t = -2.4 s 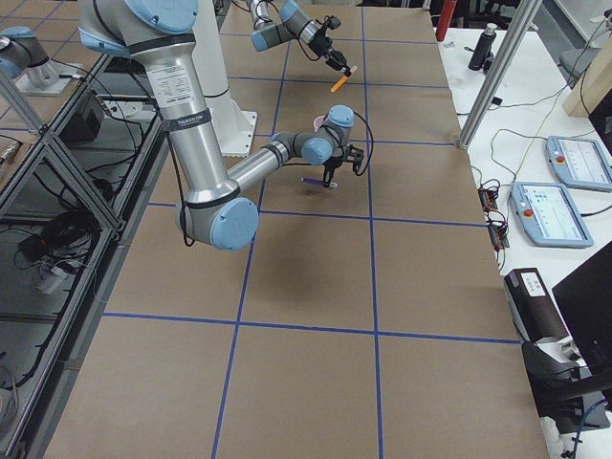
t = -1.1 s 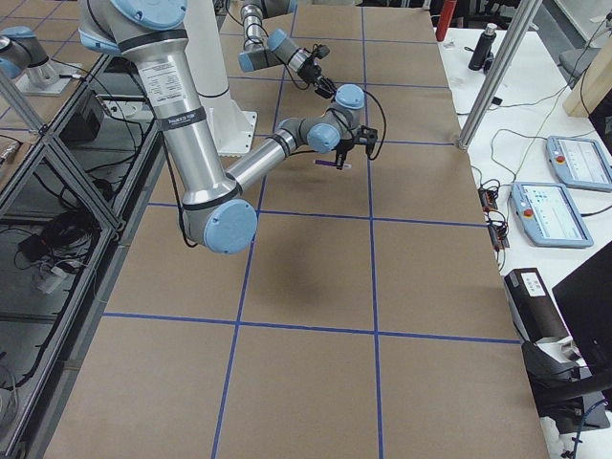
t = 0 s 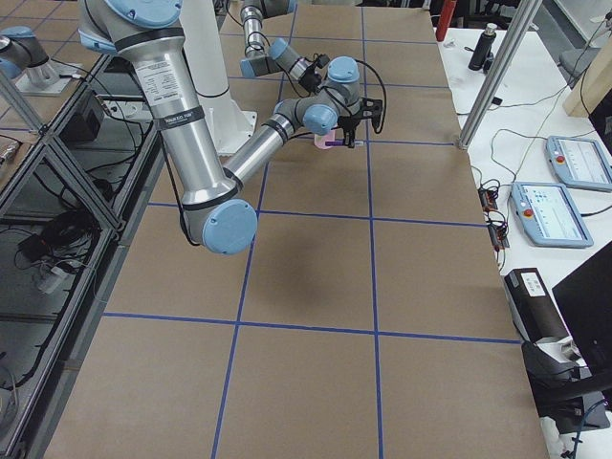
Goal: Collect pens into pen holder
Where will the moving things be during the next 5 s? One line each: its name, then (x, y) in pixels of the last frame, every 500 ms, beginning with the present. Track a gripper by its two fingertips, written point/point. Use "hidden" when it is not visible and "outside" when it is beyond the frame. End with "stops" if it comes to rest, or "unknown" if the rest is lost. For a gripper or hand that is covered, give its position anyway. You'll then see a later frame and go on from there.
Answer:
purple pen: (344, 143) (364, 119) (371, 104) (361, 96) (346, 95) (342, 101) (338, 107) (334, 112) (330, 117) (327, 120) (325, 122)
robot's left gripper: (341, 110)/(340, 113) (344, 99)/(337, 105) (362, 85)/(357, 90) (375, 53)/(374, 59) (378, 47)/(377, 54) (382, 46)/(380, 54) (382, 46)/(380, 54) (382, 47)/(380, 55) (382, 47)/(380, 55) (383, 46)/(382, 54) (388, 36)/(386, 44)
robot's right gripper: (352, 143)/(352, 147) (373, 115)/(373, 120) (381, 99)/(381, 104) (368, 93)/(369, 97) (349, 91)/(350, 95) (343, 97)/(344, 100) (343, 104)/(344, 107) (339, 108)/(340, 112) (337, 108)/(338, 112) (335, 97)/(339, 111) (344, 95)/(350, 113)

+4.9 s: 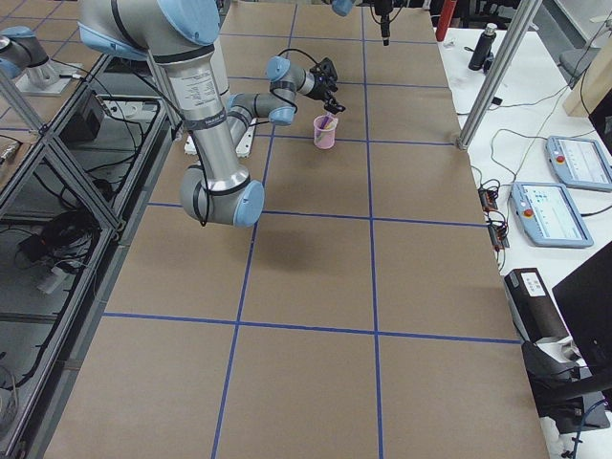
robot's left gripper: (387, 39)/(385, 47) (387, 24)/(384, 33) outside/(377, 7) outside outside/(350, 1) outside outside stops
robot's right gripper: (339, 93)/(345, 111) (361, 112)/(367, 131) (360, 165)/(366, 186) (353, 220)/(357, 247) (340, 257)/(340, 287) (335, 287)/(334, 321) (335, 291)/(335, 326) stops

